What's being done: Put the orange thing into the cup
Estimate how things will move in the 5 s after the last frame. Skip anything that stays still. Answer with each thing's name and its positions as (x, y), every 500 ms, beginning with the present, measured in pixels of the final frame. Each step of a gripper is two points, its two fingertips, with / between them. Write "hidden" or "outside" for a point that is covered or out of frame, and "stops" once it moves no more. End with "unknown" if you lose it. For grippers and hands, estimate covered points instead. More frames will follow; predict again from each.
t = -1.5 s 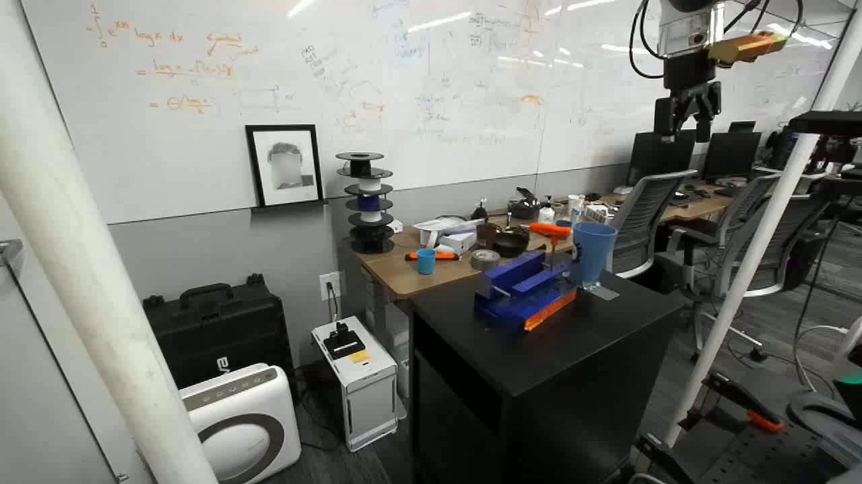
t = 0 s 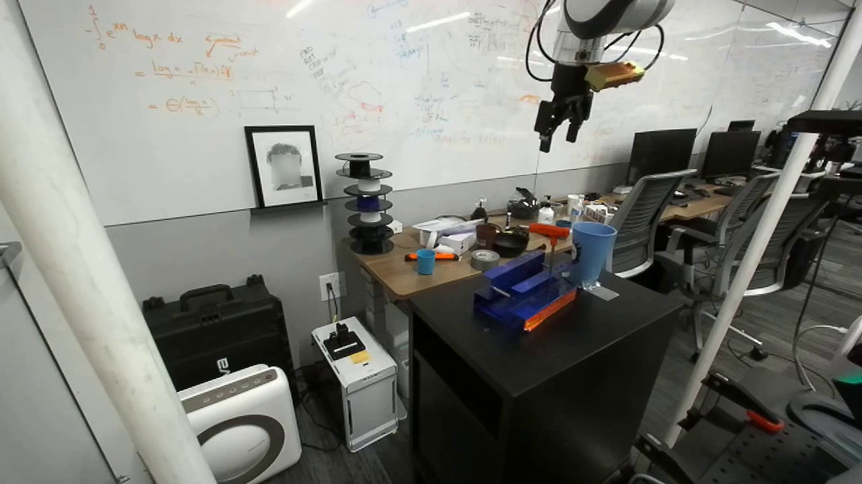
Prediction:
orange T-handle hex key: (551, 243) (551, 243) (551, 243) (551, 243) (551, 243) (551, 243) (552, 233) (551, 208) (550, 183) (557, 184) (570, 203)
gripper: (571, 143)/(547, 153) (529, 157)/(507, 161) (535, 180)/(514, 184) (557, 202)/(539, 213) (565, 218)/(548, 233) (558, 233)/(548, 243) (557, 240)/(554, 243) (559, 226)/(556, 229) (555, 187)/(552, 190) (580, 158)/(577, 161) (610, 160)/(606, 163)

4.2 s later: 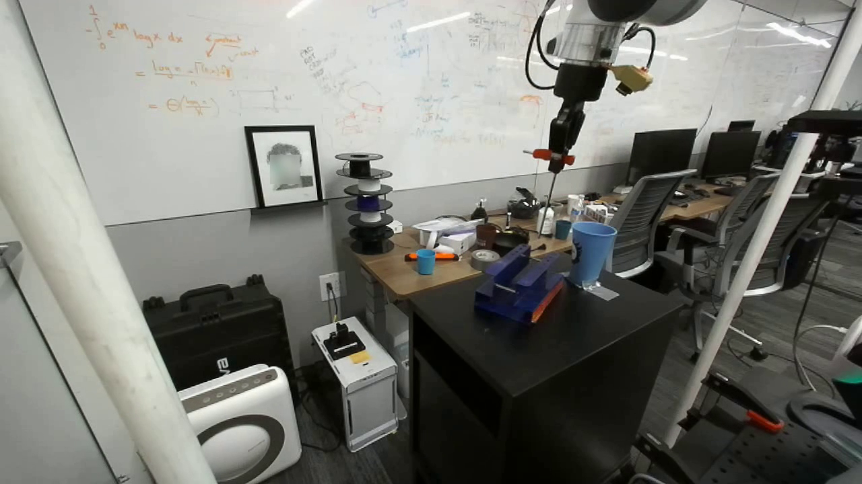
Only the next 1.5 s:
orange T-handle hex key: (550, 173) (563, 192) (576, 210) (586, 225)
gripper: (557, 171)/(554, 173) (598, 156)/(594, 159) (605, 168)/(601, 171) (599, 187)/(590, 194)

